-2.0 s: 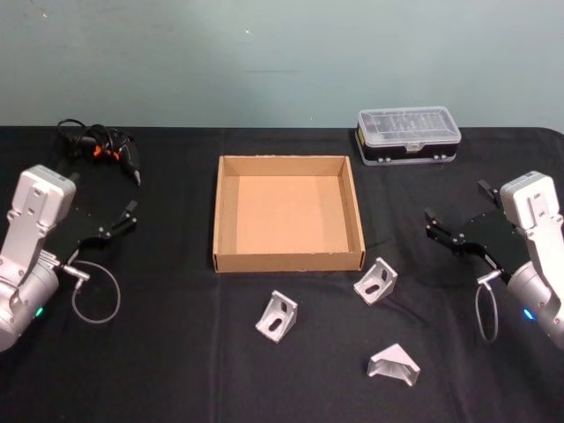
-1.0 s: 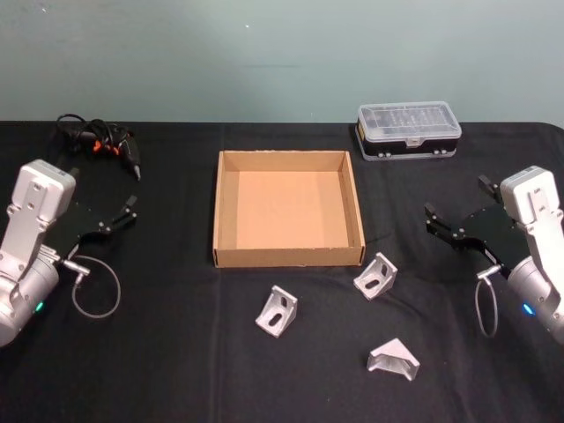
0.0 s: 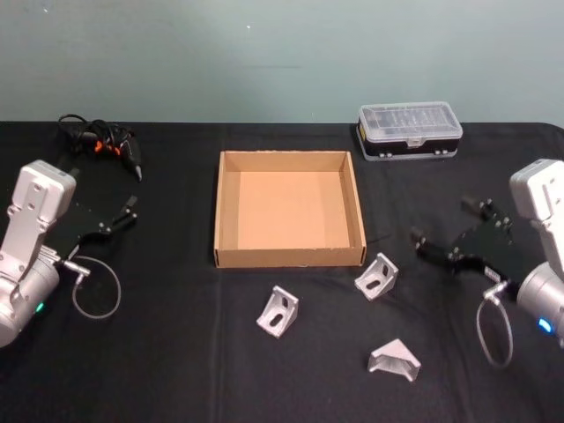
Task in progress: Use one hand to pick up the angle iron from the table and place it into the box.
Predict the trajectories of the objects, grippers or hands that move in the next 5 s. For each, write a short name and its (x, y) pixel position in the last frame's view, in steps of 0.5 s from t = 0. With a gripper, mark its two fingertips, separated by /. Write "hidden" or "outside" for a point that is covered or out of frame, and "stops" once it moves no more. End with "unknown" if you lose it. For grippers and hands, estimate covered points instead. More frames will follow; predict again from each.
silver angle bracket: (376, 278) (376, 278) (376, 278) (376, 278) (376, 278) (377, 277) (378, 266) (368, 232) (340, 174) (324, 184) (317, 191)
robot's right gripper: (416, 237)/(463, 207) (386, 284)/(426, 250) (372, 281)/(412, 247) (373, 280)/(412, 247) (381, 272)/(403, 254) (392, 266)/(397, 262) (394, 263)/(397, 261) (397, 220)/(399, 218) (358, 161)/(361, 159) (335, 165)/(337, 163) (326, 178)/(328, 176)

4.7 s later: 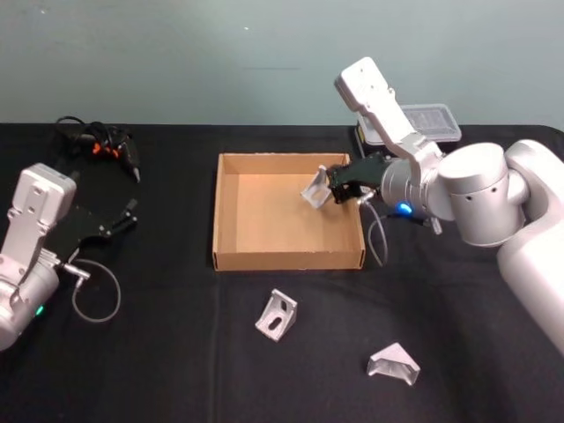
robot's right gripper: (332, 172)/(334, 171) (326, 178)/(328, 177) (321, 181)/(331, 173) (311, 188)/(340, 167) (307, 191)/(345, 163) (316, 192)/(355, 165) (287, 246)/(322, 206) (272, 312)/(295, 261) (276, 335)/(297, 284) (272, 326)/(298, 278) (269, 323)/(297, 277)

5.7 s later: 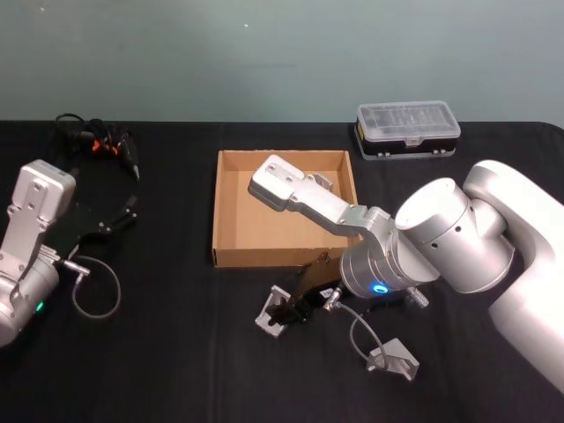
silver angle bracket: (278, 314) (275, 305) (273, 297) (273, 255) (272, 212) (270, 196) (269, 195) (269, 199) stops
robot's right gripper: (274, 314)/(292, 285) (282, 302)/(287, 295) (283, 296)/(285, 293) (283, 233)/(285, 229) (282, 192)/(285, 189) (280, 183)/(283, 180) (283, 185)/(286, 182) (277, 190)/(280, 187) (272, 193)/(284, 183) (263, 201)/(293, 176) (273, 206)/(311, 170)

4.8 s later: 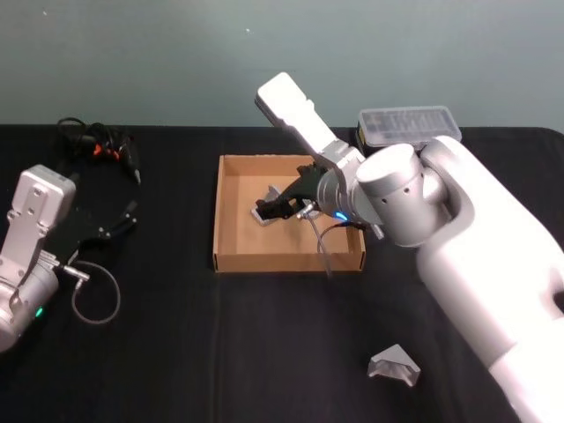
robot's right gripper: (264, 203)/(302, 170) (301, 225)/(339, 185) (330, 280)/(360, 232) (351, 316)/(370, 265) (356, 339)/(365, 283) (374, 367)/(374, 308) (385, 379)/(383, 319) (380, 380)/(379, 321) (383, 379)/(382, 321) (383, 377)/(383, 321) (382, 365)/(382, 333)

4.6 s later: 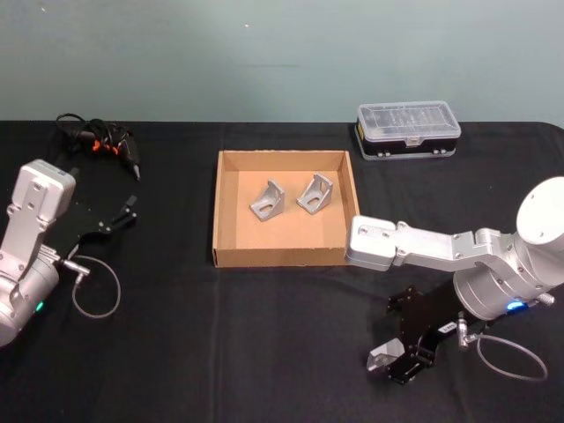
silver angle bracket: (394, 362) (394, 361) (394, 359) (392, 354) (381, 334) (369, 305) (351, 256) (329, 227) (313, 208) (308, 206) (303, 204)
robot's right gripper: (383, 375)/(383, 323) (383, 362)/(382, 335) (383, 355)/(383, 342) (381, 345)/(382, 332) (370, 333)/(371, 319) (356, 298)/(358, 285) (345, 248)/(351, 237) (325, 216)/(332, 206) (302, 196)/(310, 188) (302, 194)/(310, 186) (296, 195)/(303, 187)

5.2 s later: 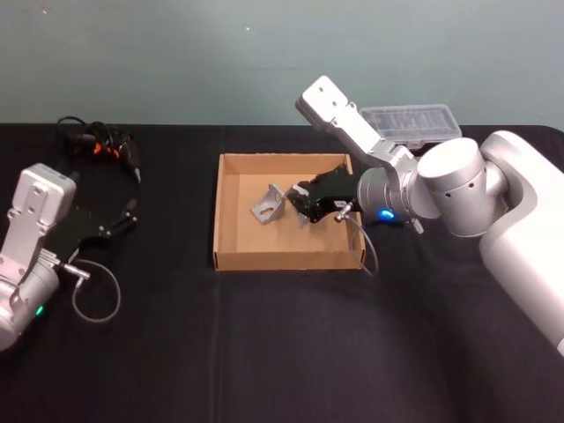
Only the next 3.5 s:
robot's right gripper: (295, 196)/(302, 188) (289, 202)/(307, 182) (283, 210)/(314, 175) (292, 200)/(327, 166) (310, 181)/(353, 150) stops

